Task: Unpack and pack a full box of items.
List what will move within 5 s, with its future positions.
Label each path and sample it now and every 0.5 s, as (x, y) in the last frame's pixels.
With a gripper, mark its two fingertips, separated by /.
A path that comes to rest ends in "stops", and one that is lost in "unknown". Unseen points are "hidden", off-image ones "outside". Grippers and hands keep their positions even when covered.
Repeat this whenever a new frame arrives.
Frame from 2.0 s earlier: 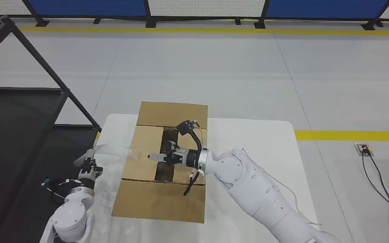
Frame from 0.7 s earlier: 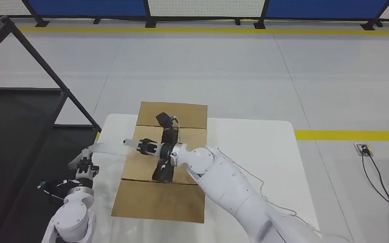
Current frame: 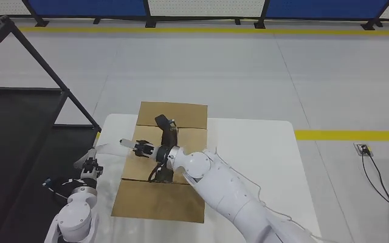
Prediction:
robot's left gripper: (95, 169)/(93, 149) (95, 171)/(93, 150) (100, 171)/(99, 152) (101, 172)/(101, 152) (97, 172)/(96, 151) (101, 172)/(102, 152) (102, 168)/(102, 146) (104, 165)/(104, 144) (98, 168)/(97, 146) (97, 169)/(94, 146) (93, 171)/(89, 148)
robot's right gripper: (121, 142)/(139, 148) (116, 147)/(136, 156) (118, 146)/(137, 153) (117, 147)/(137, 155) (120, 147)/(139, 157) (120, 146)/(139, 155) (122, 140)/(139, 149) (120, 144)/(137, 154) (121, 144)/(139, 154) stops

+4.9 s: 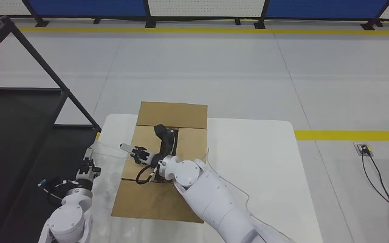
cardboard box: (165, 162) (165, 162) (165, 162) (165, 162) (167, 162) (174, 162) (179, 162) stops
clear tape strip: (108, 149) (108, 150) (113, 147) (119, 145) (128, 144) (138, 145) (142, 147) (138, 148) stops
robot's left gripper: (93, 171)/(89, 148) (92, 172)/(87, 148) (97, 167)/(95, 144) (109, 164)/(105, 141) (121, 162)/(117, 141) (129, 161)/(128, 140) (133, 164)/(132, 144) (129, 165)/(127, 145) (131, 166)/(130, 146) (133, 166)/(132, 145) (129, 168)/(128, 148)
robot's right gripper: (121, 145)/(140, 156) (119, 142)/(138, 150) (114, 147)/(138, 141) (136, 148)/(152, 141) (141, 157)/(159, 147) (148, 159)/(165, 148) (141, 156)/(166, 145) (137, 159)/(166, 146) (133, 157)/(155, 146) (136, 155)/(166, 143) (151, 141)/(170, 140)

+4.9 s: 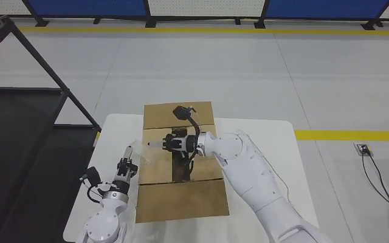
clear tape strip: (139, 150) (137, 152) (136, 153) (135, 153) (135, 154) (135, 156) (135, 157) stops
robot's left gripper: (130, 167)/(129, 147) (126, 169)/(123, 149) (128, 172)/(126, 153) (129, 172)/(128, 152) (127, 171)/(125, 152) (121, 173)/(118, 153) (114, 181)/(111, 161) (118, 181)/(113, 157) (134, 183)/(121, 156) (138, 179)/(121, 152) (132, 164)/(130, 162)
robot's right gripper: (149, 145)/(168, 142) (149, 149)/(168, 145) (141, 163)/(158, 150) (140, 159)/(149, 153) (144, 155)/(144, 155) (144, 155)/(144, 155) (143, 157)/(143, 157) (141, 159)/(142, 159) stops

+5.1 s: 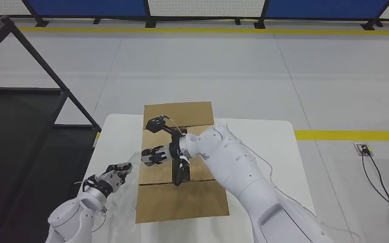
clear tape strip: (135, 159) (124, 160) (113, 156) (112, 157) (110, 158) (107, 159) (103, 160) (97, 163) stops
robot's left gripper: (128, 163)/(128, 162) (112, 159)/(112, 158) (88, 153)/(87, 153) (85, 153)/(84, 153) (81, 159)/(81, 158) (80, 159)/(80, 159) (83, 164)/(69, 156) (83, 176)/(59, 162) (79, 182)/(55, 167) (90, 179)/(63, 165) (89, 180)/(60, 168)
robot's right gripper: (142, 160)/(142, 160) (136, 161)/(153, 151) (141, 153)/(161, 142) (144, 154)/(163, 142) (146, 157)/(163, 144) (147, 159)/(164, 146) (148, 161)/(165, 147) (147, 163)/(163, 148) (140, 172)/(154, 155) (126, 188)/(142, 170) (126, 178)/(144, 163)

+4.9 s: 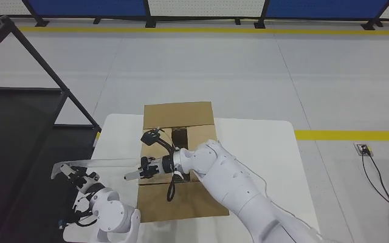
clear tape strip: (97, 163) (94, 163) (92, 165) (90, 166) (88, 168) (92, 163) (95, 165) stops
robot's left gripper: (89, 180)/(61, 167) (88, 181)/(59, 169) (84, 183)/(56, 170) (80, 185)/(50, 172) (78, 185)/(47, 173) (83, 185)/(55, 172) (86, 184)/(62, 169) (89, 182)/(68, 167) (87, 183)/(65, 168) (87, 183)/(67, 168) (83, 184)/(61, 169)
robot's right gripper: (126, 179)/(144, 164) (125, 172)/(146, 159) (124, 167)/(147, 156) (125, 165)/(149, 156) (125, 163)/(148, 156) (125, 149)/(146, 147) (129, 145)/(147, 143) (128, 155)/(142, 153) (127, 152)/(145, 152) (127, 154)/(146, 157) (127, 155)/(148, 159)

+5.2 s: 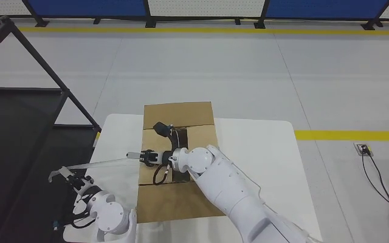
clear tape strip: (95, 165) (93, 163) (95, 159) (95, 161) (95, 161) (94, 162) (94, 163) (100, 167) (106, 166) (118, 162) (118, 162)
robot's left gripper: (83, 184)/(59, 169) (81, 184)/(57, 170) (86, 183)/(64, 169) (87, 185)/(67, 170) (87, 184)/(68, 169) (87, 185)/(67, 170) (87, 185)/(67, 170) (81, 187)/(59, 173) (70, 202)/(46, 187) (75, 202)/(53, 187) (85, 196)/(71, 181)
robot's right gripper: (127, 156)/(149, 159) (126, 151)/(147, 154) (117, 151)/(138, 147) (112, 147)/(133, 135) (107, 171)/(132, 145) (108, 165)/(130, 143) (118, 154)/(118, 153) (119, 153)/(119, 152) (119, 147)/(120, 147) (116, 147)/(123, 141) (109, 150)/(126, 138)

